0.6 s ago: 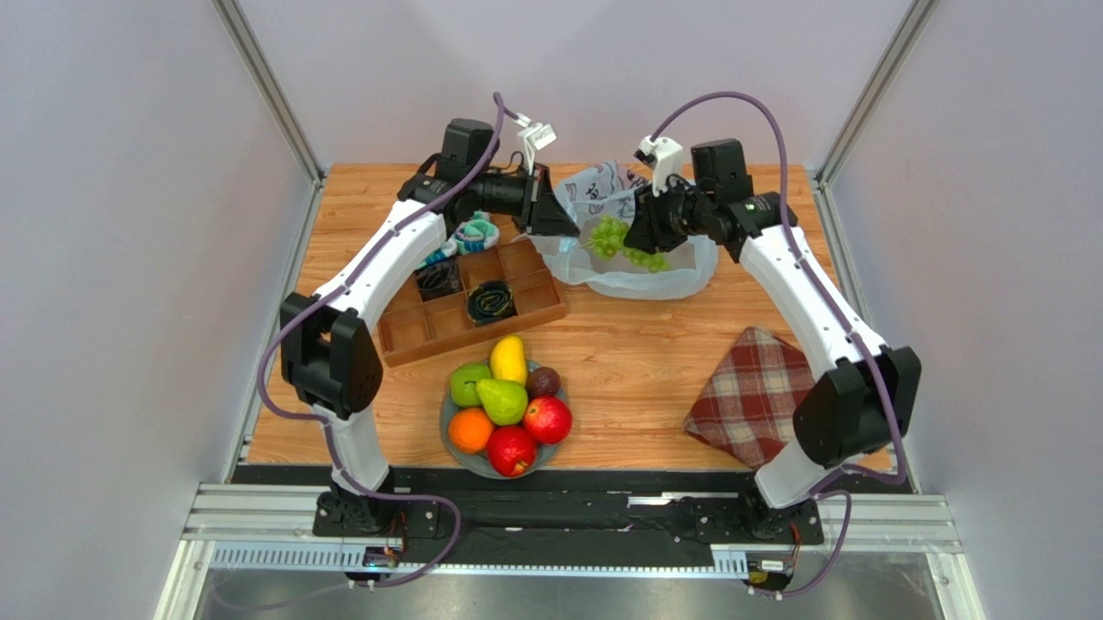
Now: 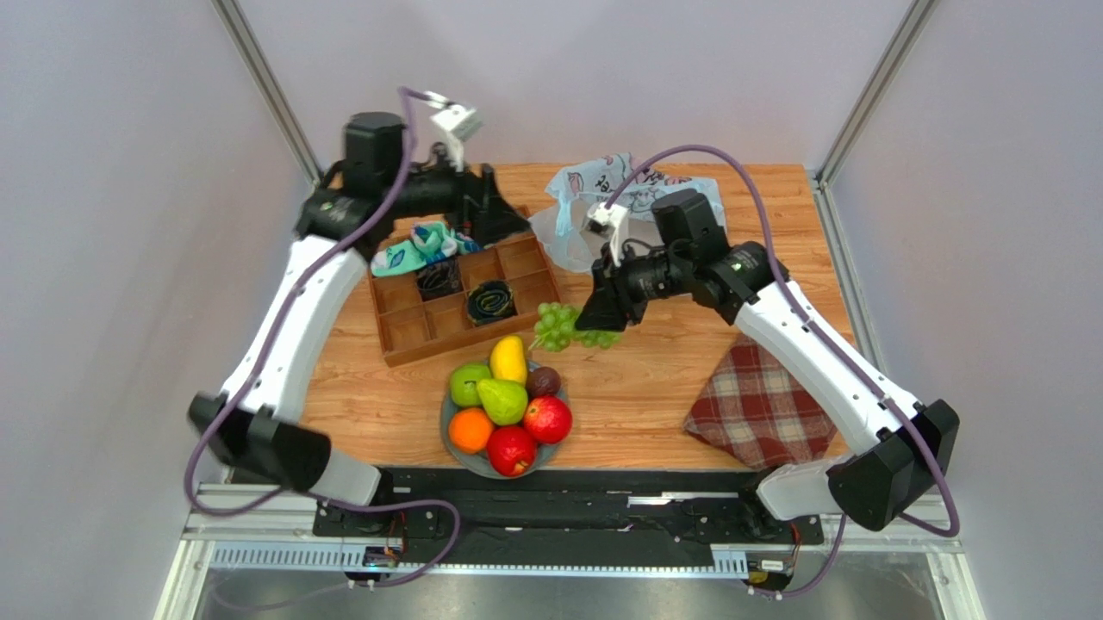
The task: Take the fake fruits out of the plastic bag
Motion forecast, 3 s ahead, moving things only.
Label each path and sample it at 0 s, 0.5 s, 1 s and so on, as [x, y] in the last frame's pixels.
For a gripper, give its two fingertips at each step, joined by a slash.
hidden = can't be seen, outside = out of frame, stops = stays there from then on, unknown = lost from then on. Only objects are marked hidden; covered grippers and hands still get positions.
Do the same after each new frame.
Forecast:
green grape bunch: [572, 329] [524, 383] [516, 407] [526, 406] [534, 401] stops
pale blue plastic bag: [631, 222] [634, 222] [634, 222] [634, 222] [634, 222] [643, 204] [655, 179]
robot's left gripper: [505, 201]/[531, 223] [407, 251]/[444, 282] [397, 260]/[434, 286] [402, 263]/[438, 287] [402, 259]/[438, 280] [381, 271]/[423, 287] [367, 274]/[412, 285]
robot's right gripper: [579, 322]/[583, 315] [534, 379]/[536, 371] [531, 404]/[530, 392] [544, 392]/[542, 335] [597, 329]/[622, 284] [620, 278]/[655, 251] [632, 261]/[674, 235]

